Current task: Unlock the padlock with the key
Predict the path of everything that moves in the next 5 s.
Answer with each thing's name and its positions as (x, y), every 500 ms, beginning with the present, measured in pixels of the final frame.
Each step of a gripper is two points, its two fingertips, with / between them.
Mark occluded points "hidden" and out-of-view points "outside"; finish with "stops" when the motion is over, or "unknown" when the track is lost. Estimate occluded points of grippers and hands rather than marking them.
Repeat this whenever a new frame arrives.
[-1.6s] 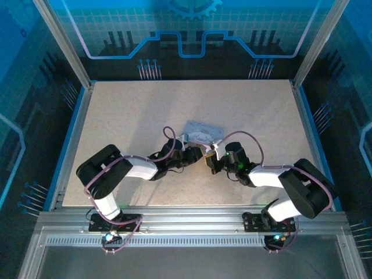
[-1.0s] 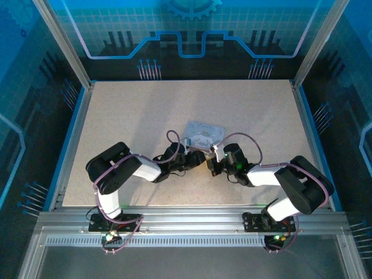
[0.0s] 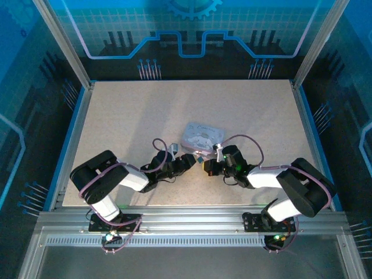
small blue padlock: (200, 159) (198, 159) (196, 158) (195, 157) (195, 157) (195, 157) (195, 157) (194, 157) stops
robot's right gripper: (203, 165)/(204, 165) (201, 165)/(201, 165) (199, 165)/(199, 165) (197, 164)/(197, 164) (197, 164)/(199, 165) (202, 161)/(211, 159) (197, 176)/(207, 161) (193, 176)/(198, 163) (193, 167)/(197, 158) (194, 164)/(197, 158) (195, 161)/(196, 160)

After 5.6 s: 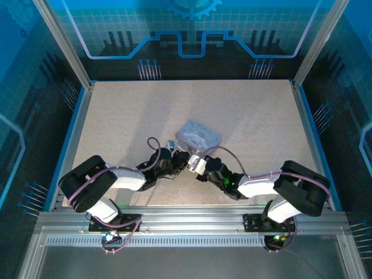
robot's left gripper: (191, 158)/(192, 157) (191, 159)/(192, 158) (189, 162)/(193, 157) (181, 157)/(187, 151) (170, 157)/(178, 150) (159, 156)/(171, 147) (163, 143)/(176, 137) (170, 137)/(184, 133) (170, 142)/(183, 138) (168, 150)/(181, 147) (169, 153)/(182, 149)
robot's right gripper: (195, 160)/(195, 159) (194, 161)/(195, 161) (195, 163)/(195, 163) (196, 162)/(196, 162) (198, 162)/(198, 162) (198, 163)/(199, 163) (199, 165)/(203, 164) (197, 164)/(203, 162) (199, 155)/(205, 154) (201, 154)/(207, 152) (198, 160)/(203, 158)

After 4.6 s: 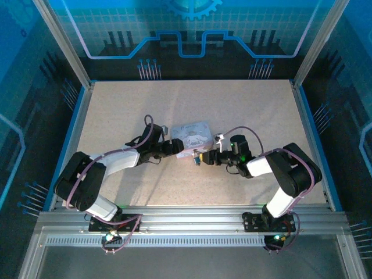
blue and pink tin box: (192, 139) (191, 140) (191, 141) (192, 141) (193, 144) (195, 144) stops
small blue padlock: (197, 159) (197, 159) (198, 159) (199, 160) (202, 160) (206, 159) stops
small silver key: (198, 164) (198, 164) (199, 165) (200, 166) (203, 166) (206, 166) stops
robot's left gripper: (169, 151)/(182, 147) (169, 153)/(182, 149) (169, 153)/(182, 148) (168, 154)/(182, 150) (171, 160)/(184, 156) (177, 168)/(191, 165) (175, 169)/(190, 166) (183, 148)/(198, 146) (190, 150)/(205, 149) stops
robot's right gripper: (201, 155)/(206, 153) (196, 159)/(201, 157) (196, 160)/(200, 158) (199, 159)/(199, 159) (203, 160)/(203, 160) (207, 159)/(208, 159) (210, 158)/(210, 158) stops

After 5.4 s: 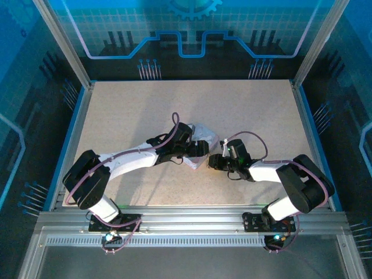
robot's right gripper: (209, 161)/(211, 161) (209, 161)/(212, 162) (211, 165)/(216, 166) (212, 166)/(217, 166) (211, 165)/(215, 166) (210, 163)/(213, 164) (209, 163)/(212, 163) (211, 162)/(211, 162) (212, 160)/(213, 160) (214, 158)/(215, 158) (214, 157)/(215, 157)

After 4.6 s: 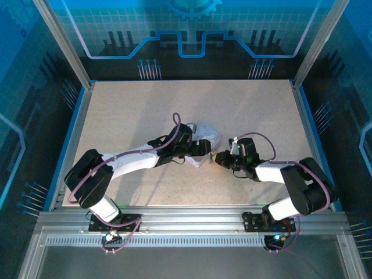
blue and pink tin box: (200, 144) (200, 144) (198, 143) (196, 141) stops
small blue padlock: (212, 156) (212, 155) (211, 159) (209, 169) (206, 178) stops
small silver key: (210, 162) (210, 160) (210, 165) (208, 175) (206, 184) stops
robot's left gripper: (194, 148)/(208, 147) (194, 148)/(209, 147) (192, 148)/(207, 147) (184, 142)/(198, 139) (182, 136)/(197, 132) (172, 139)/(187, 135) (158, 141)/(175, 137) (142, 137)/(160, 133) (120, 139)/(143, 137) (116, 143)/(138, 142) (119, 142)/(139, 141)
robot's right gripper: (215, 158)/(215, 158) (214, 156)/(214, 156) (215, 156)/(216, 156) (217, 159)/(217, 159) (209, 179)/(209, 179) (207, 180)/(208, 180) (208, 179)/(211, 180) (218, 160)/(226, 160) (237, 145)/(256, 145) (244, 141)/(264, 140) (240, 135)/(260, 132)

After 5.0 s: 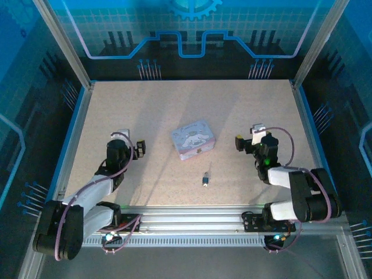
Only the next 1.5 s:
robot's left gripper: (119, 142)/(139, 141) (123, 134)/(143, 136) (126, 133)/(145, 136) (122, 128)/(140, 128)

